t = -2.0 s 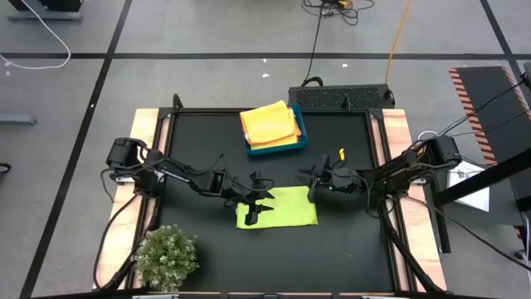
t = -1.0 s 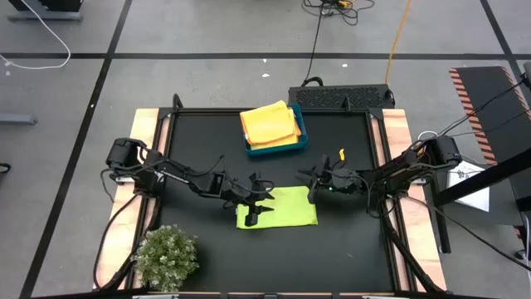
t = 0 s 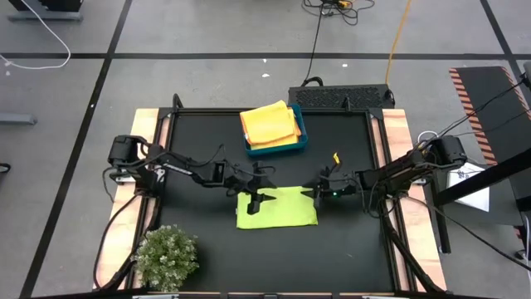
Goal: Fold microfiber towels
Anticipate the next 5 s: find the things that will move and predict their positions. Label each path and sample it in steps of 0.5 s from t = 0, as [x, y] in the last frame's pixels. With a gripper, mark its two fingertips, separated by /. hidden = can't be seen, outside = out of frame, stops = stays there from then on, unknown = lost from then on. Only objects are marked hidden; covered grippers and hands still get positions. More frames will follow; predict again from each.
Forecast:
left gripper: [277, 199]/[277, 188] [275, 205]/[277, 194] [275, 210]/[277, 198] [279, 205]/[281, 193] [283, 200]/[284, 188] [287, 195]/[288, 184] [289, 193]/[290, 183] [292, 191]/[292, 182] [293, 188]/[294, 182] stops
right gripper: [300, 193]/[302, 186] [301, 189]/[304, 183] [309, 189]/[311, 180] [304, 187]/[306, 181] [299, 185]/[300, 181] [294, 184]/[295, 181] [294, 184]/[295, 182] [294, 185]/[295, 182] [294, 185]/[295, 183] [295, 188]/[296, 184] [300, 199]/[300, 191]

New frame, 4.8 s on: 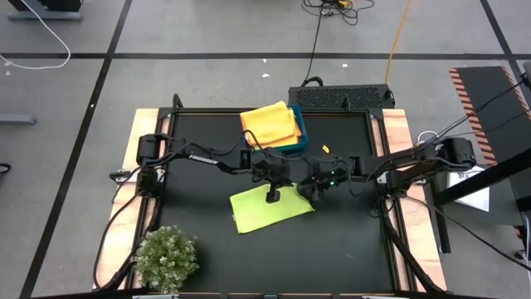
lime green microfiber towel: [270, 207] [270, 207] [272, 205] [274, 201] [277, 198] [280, 195] [282, 192] [284, 189] [284, 189] [284, 189] [286, 180]
left gripper: [293, 185]/[294, 184] [293, 185]/[294, 184] [295, 183]/[296, 181] [296, 177]/[296, 176] [296, 174]/[296, 172] [298, 171]/[298, 169] [299, 167]/[299, 166] [300, 165]/[300, 164] [300, 166]/[300, 165] [300, 166]/[300, 165] [296, 156]/[296, 154]
right gripper: [297, 191]/[298, 184] [302, 208]/[303, 198] [308, 205]/[308, 197] [313, 203]/[315, 195] [316, 200]/[320, 194] [317, 195]/[320, 188] [319, 189]/[320, 183] [319, 185]/[321, 176] [320, 180]/[322, 172] [321, 177]/[322, 174] [322, 168]/[322, 166]

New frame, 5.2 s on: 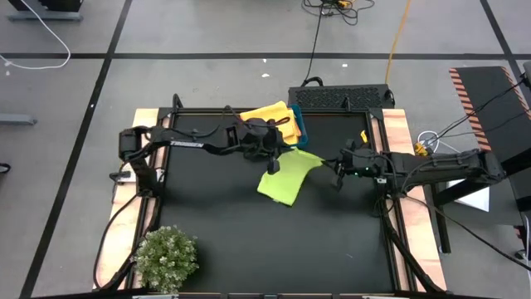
lime green microfiber towel: [288, 174] [282, 180] [281, 182] [280, 184] [280, 184] [280, 184] [280, 184] [278, 185] [276, 190] [273, 195] [269, 201]
left gripper: [295, 149]/[295, 148] [278, 160]/[278, 159] [270, 176]/[270, 174] [266, 182]/[266, 179] [264, 184]/[265, 177] [264, 191]/[265, 181] [266, 197]/[267, 189] [269, 195]/[271, 186] [275, 191]/[278, 180] [280, 187]/[285, 173] [275, 194]/[282, 181]
right gripper: [322, 163]/[323, 160] [306, 178]/[307, 175] [298, 192]/[299, 189] [293, 200]/[294, 198] [298, 188]/[299, 183] [301, 180]/[303, 174] [299, 179]/[303, 173] [294, 182]/[299, 176] [290, 187]/[294, 183] [285, 192]/[288, 190] [281, 196]/[283, 193]

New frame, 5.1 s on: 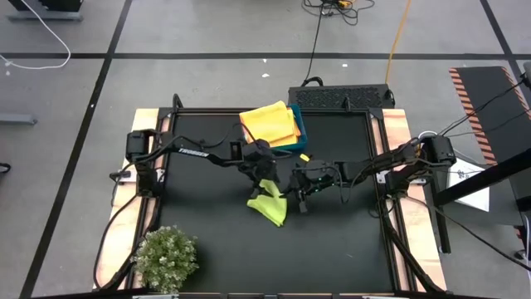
lime green microfiber towel: [269, 202] [270, 179] [272, 156] [273, 136] [274, 133] [272, 130] [270, 128] stops
left gripper: [273, 196]/[280, 183] [269, 172]/[273, 163] [264, 148]/[266, 143] [261, 128]/[261, 126] [261, 124]/[261, 123] [255, 124]/[259, 116] [237, 131]/[241, 123] [217, 139]/[220, 134] [201, 149]/[202, 145] [199, 163]/[200, 159] [206, 169]/[206, 166]
right gripper: [280, 197]/[282, 194] [283, 173]/[285, 169] [287, 148]/[289, 145] [290, 128]/[291, 125] [288, 122]/[289, 119] [285, 118]/[288, 114] [299, 127]/[301, 122] [316, 138]/[318, 133] [332, 149]/[333, 144] [336, 160]/[337, 155] [333, 164]/[333, 160]

